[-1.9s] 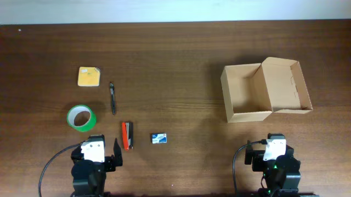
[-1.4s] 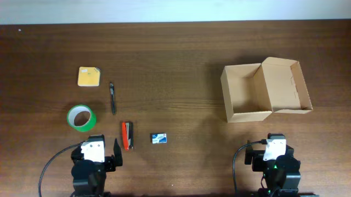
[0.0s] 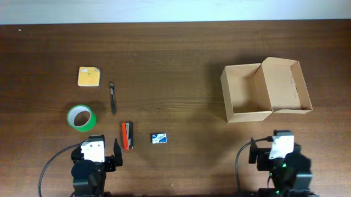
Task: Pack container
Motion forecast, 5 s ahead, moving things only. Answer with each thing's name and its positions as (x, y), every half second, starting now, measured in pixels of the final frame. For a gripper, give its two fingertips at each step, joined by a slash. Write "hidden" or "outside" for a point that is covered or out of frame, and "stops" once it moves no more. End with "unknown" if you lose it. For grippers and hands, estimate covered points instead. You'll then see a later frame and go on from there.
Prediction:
open cardboard box: (266, 89) (266, 89) (266, 89) (266, 89) (266, 89) (269, 89) (236, 71) (201, 68) (178, 74) (175, 79) (173, 81)
robot's right gripper: (253, 139)/(282, 139) (254, 104)/(284, 102) (234, 87)/(258, 86) (216, 90)/(239, 88) (219, 91)/(243, 87) (228, 93)/(230, 93) (216, 89)/(216, 89) (181, 100)/(181, 100) (174, 107)/(174, 107) (174, 112)/(174, 112) (174, 115)/(174, 110)

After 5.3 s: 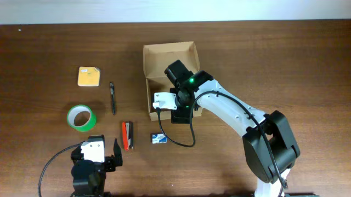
robot's right gripper: (174, 123)/(174, 103) (169, 114)/(170, 94) (173, 126)/(174, 104) (170, 161)/(167, 139) (166, 161)/(164, 140) (159, 156)/(157, 134) (159, 153)/(157, 133) (157, 150)/(156, 132) (159, 147)/(158, 138) (161, 148)/(161, 141) (157, 128)/(158, 121)

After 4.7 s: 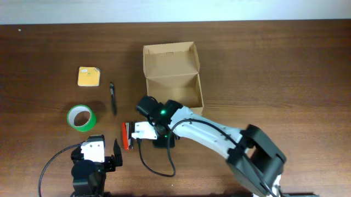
robot's right gripper: (160, 145)/(160, 138) (156, 108)/(159, 100) (185, 75)/(191, 70) (182, 86)/(187, 82) (181, 89)/(187, 85) (180, 94)/(189, 88) (169, 95)/(178, 84) (151, 134)/(155, 118) (160, 137)/(165, 122) (193, 152)/(203, 137) (211, 162)/(233, 140)

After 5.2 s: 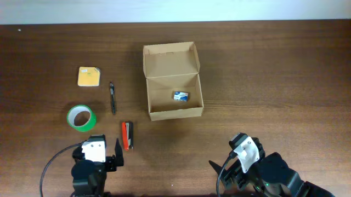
red and black stapler: (127, 136) (127, 136) (127, 136) (127, 136) (127, 136) (127, 136) (129, 136) (132, 135) (133, 128) (142, 95) (158, 82)
robot's left gripper: (89, 142)/(117, 141) (86, 139)/(115, 135) (92, 126)/(120, 121) (118, 128)/(142, 126) (117, 132)/(141, 130) (121, 135)/(144, 134) (125, 136)/(137, 135) (129, 135)/(135, 135) (130, 133)/(136, 132) (136, 94)/(142, 94) (159, 76)/(165, 77)

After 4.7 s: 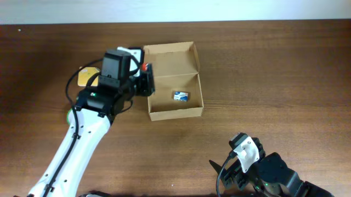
red and black stapler: (147, 79) (166, 83) (168, 95) (169, 99) (171, 97) (172, 98) stops
robot's left gripper: (146, 77)/(152, 77) (164, 83)/(170, 84) (168, 94)/(173, 97) (169, 98)/(174, 101) (168, 95)/(175, 99) (165, 89)/(180, 100) (149, 71)/(173, 85) (93, 97)/(125, 102) (89, 125)/(117, 122) (79, 123)/(107, 117) (88, 124)/(114, 121)

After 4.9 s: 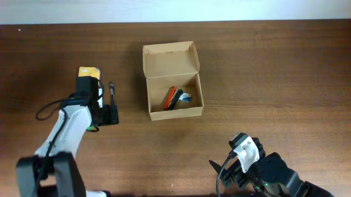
green tape roll: (84, 118) (88, 119) (92, 120) hidden hidden hidden hidden (182, 94) stops
robot's left gripper: (87, 124)/(113, 120) (94, 123)/(112, 121) (104, 121)/(105, 121) (129, 78)/(130, 78) (174, 74)/(176, 75) (188, 91)/(189, 91) (191, 97)/(192, 98) (190, 98)/(192, 99) (185, 94)/(198, 103) (184, 85)/(201, 97) (157, 75)/(180, 89)

